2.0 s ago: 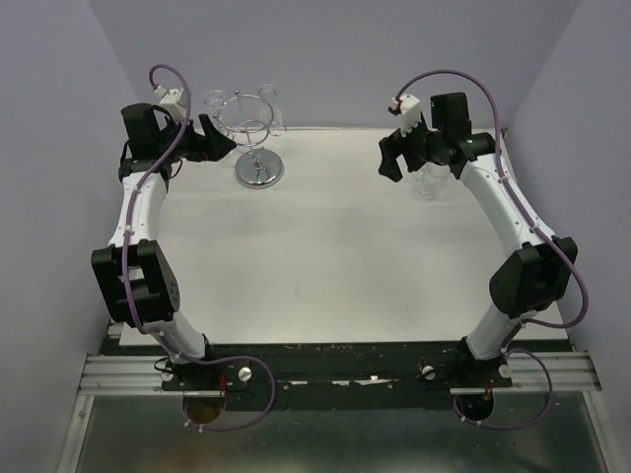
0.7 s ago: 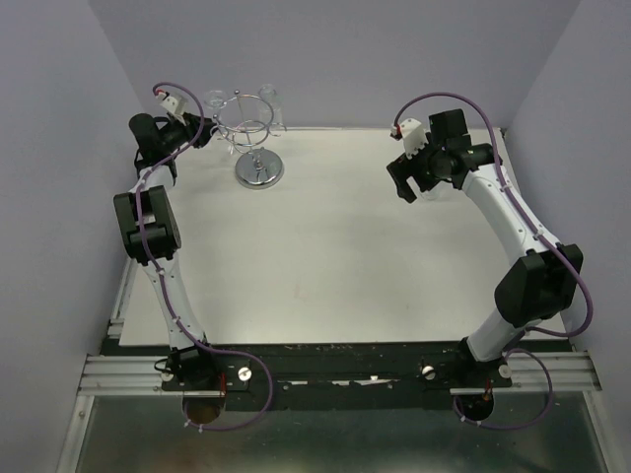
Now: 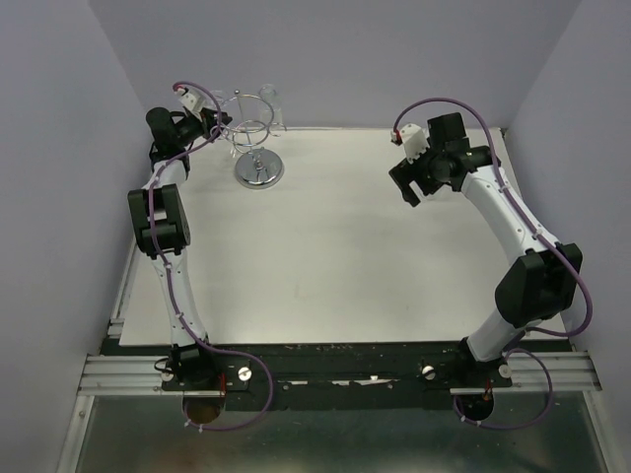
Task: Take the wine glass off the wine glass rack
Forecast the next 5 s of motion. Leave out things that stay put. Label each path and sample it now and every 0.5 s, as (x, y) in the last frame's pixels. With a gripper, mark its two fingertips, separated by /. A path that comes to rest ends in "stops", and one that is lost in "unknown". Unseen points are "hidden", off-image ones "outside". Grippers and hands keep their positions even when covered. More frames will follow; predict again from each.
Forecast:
clear round-bowled wine glass: (222, 132) (223, 131) (220, 127) (218, 121) (215, 121) (207, 120) (194, 124) (195, 136) (218, 189) (235, 223) (250, 237)
robot's left gripper: (225, 114)/(228, 117) (226, 116)/(227, 117) (225, 111)/(225, 111) (220, 105)/(220, 106) (215, 106)/(215, 106) (209, 106)/(209, 106) (197, 112)/(197, 112) (197, 118)/(197, 118) (221, 173)/(221, 173) (246, 213)/(246, 213) (256, 220)/(256, 220)
robot's right gripper: (404, 198)/(428, 177) (404, 200)/(428, 179) (403, 200)/(427, 179) (403, 200)/(427, 179) (402, 200)/(426, 179) (400, 201)/(423, 180) (399, 201)/(422, 180) (395, 188)/(418, 167) (393, 179)/(416, 156) (389, 182)/(413, 155) (351, 233)/(362, 196)

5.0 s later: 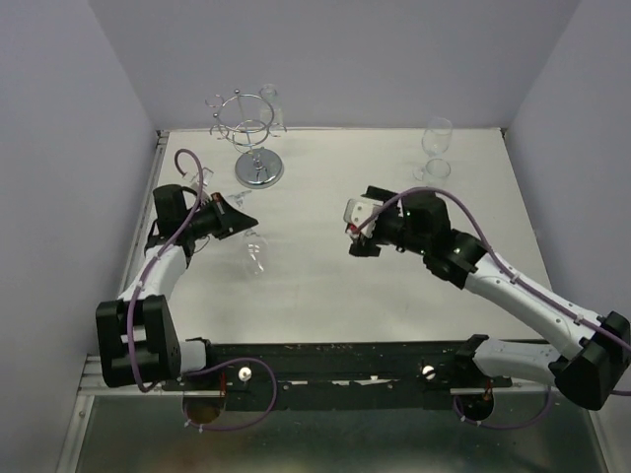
clear round-bowled wine glass: (250, 237) (261, 240) (264, 245) (263, 248) (262, 251) (262, 252) (292, 242) (323, 219) (352, 192) (381, 163) (390, 153)
robot's left gripper: (256, 220)/(256, 220) (262, 223)/(262, 223) (263, 232)/(263, 232) (262, 236)/(262, 236) (263, 241)/(263, 241) (263, 253)/(264, 227) (248, 246)/(245, 216) (239, 247)/(237, 218) (225, 256)/(223, 226) (220, 263)/(222, 234) (216, 268)/(220, 239)
robot's right gripper: (352, 233)/(363, 195) (325, 265)/(322, 233) (298, 276)/(290, 247) (281, 270)/(274, 243) (280, 270)/(272, 245) (281, 269)/(274, 246) (297, 255)/(297, 228) (319, 222)/(330, 196) (348, 188)/(365, 169) (378, 149)/(399, 137) (386, 140)/(406, 131)

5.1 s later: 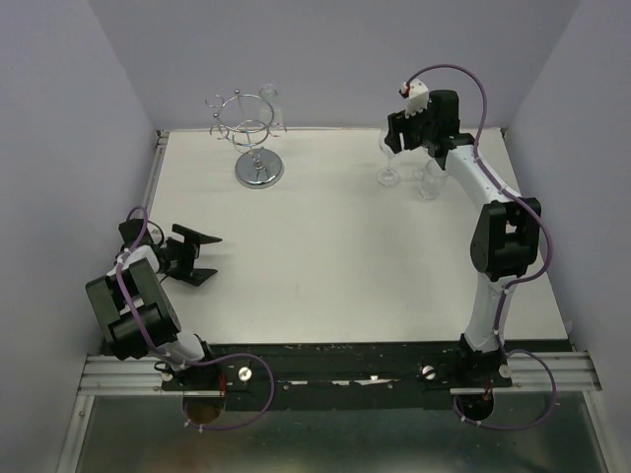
robot's left gripper: (215, 269)/(220, 240) (214, 269)/(219, 240) (215, 271)/(219, 242) (206, 247)/(212, 221) (195, 151)/(200, 140) (213, 130)/(217, 124) (213, 138)/(217, 130) (214, 140)/(218, 132) (232, 137)/(233, 135) (233, 135)/(234, 133) (236, 144)/(237, 142)
robot's right gripper: (387, 140)/(407, 131) (392, 138)/(412, 130) (391, 138)/(416, 128) (399, 128)/(427, 116) (410, 152)/(440, 138) (408, 175)/(436, 163) (408, 183)/(437, 171) (410, 185)/(439, 172) (411, 200)/(439, 186) stops

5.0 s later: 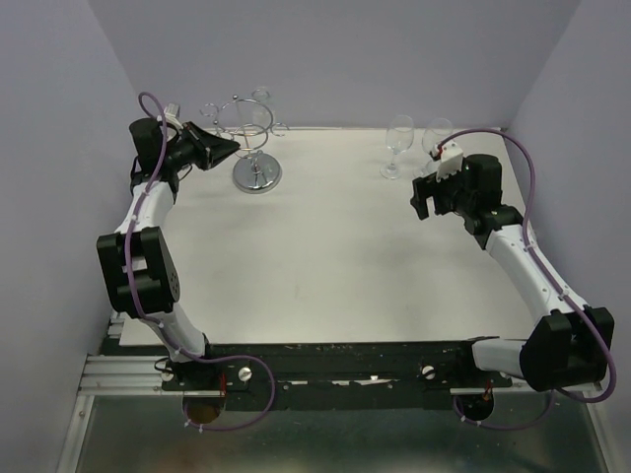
chrome wine glass rack: (248, 146) (243, 160) (235, 179) (229, 193) (227, 202) stops
clear slender wine glass: (262, 112) (256, 124) (248, 139) (245, 153) (240, 161) stops
robot's left gripper: (236, 144)/(237, 142) (237, 157)/(238, 156) (225, 176)/(225, 176) (218, 193)/(218, 192) (211, 213)/(211, 213) (198, 215)/(202, 196) (182, 226)/(198, 207) (176, 229)/(194, 210) (173, 226)/(191, 206) (173, 226)/(191, 206) (156, 205)/(177, 188)
robot's right gripper: (413, 200)/(441, 186) (414, 204)/(442, 191) (410, 207)/(438, 194) (393, 201)/(419, 185) (335, 175)/(352, 152) (291, 161)/(301, 137) (250, 186)/(256, 160) (240, 179)/(248, 156) (235, 169)/(247, 147) (236, 174)/(249, 151) (257, 179)/(272, 153)

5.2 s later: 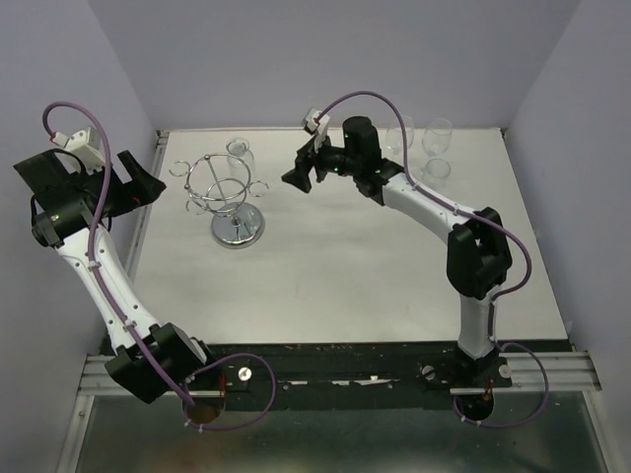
chrome wine glass rack: (225, 202) (225, 202) (225, 202) (227, 202) (228, 196) (230, 191) stops
clear slender wine glass: (241, 163) (241, 163) (242, 163) (247, 164) (255, 163) (262, 163) stops
robot's left gripper: (133, 194)/(163, 184) (157, 210)/(172, 210) (178, 207)/(191, 208) (178, 187)/(191, 187) (180, 175)/(193, 175) (185, 163)/(200, 163) (163, 159)/(190, 160) (133, 168)/(167, 163) (129, 158)/(167, 160) (132, 160)/(171, 163) (137, 168)/(177, 173)
robot's right gripper: (281, 179)/(295, 155) (274, 161)/(284, 149) (265, 178)/(273, 164) (250, 195)/(256, 178) (242, 216)/(247, 198) (231, 225)/(236, 206) (248, 187)/(257, 163) (302, 155)/(315, 123) (295, 170)/(301, 144) (271, 170)/(276, 146) (255, 177)/(263, 154)

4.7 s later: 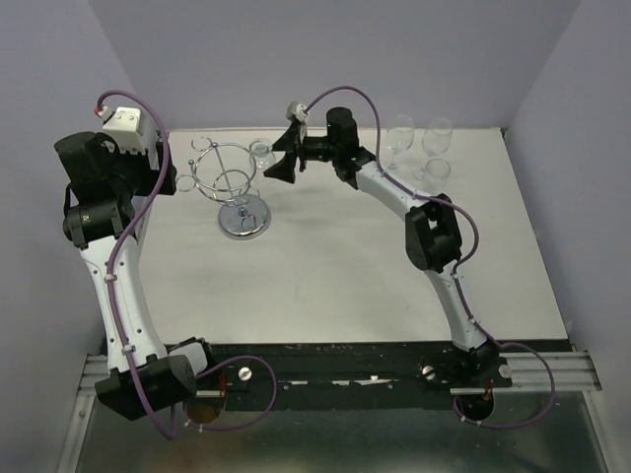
clear slender wine glass: (263, 162) (264, 160) (270, 153) (296, 142) (327, 167) (358, 193) (356, 203) stops
robot's left gripper: (134, 165)/(174, 168) (138, 169)/(178, 174) (138, 172)/(178, 177) (140, 167)/(181, 173) (175, 122)/(214, 140) (289, 150)/(308, 187) (315, 169)/(322, 203) (330, 181)/(334, 203) (342, 175)/(345, 194) (344, 183)/(346, 192) (346, 185)/(346, 185)
robot's right gripper: (263, 175)/(269, 151) (254, 173)/(262, 154) (260, 163)/(270, 145) (286, 151)/(300, 135) (323, 158)/(337, 134) (353, 213)/(365, 189) (344, 223)/(353, 209) (342, 214)/(350, 206) stops

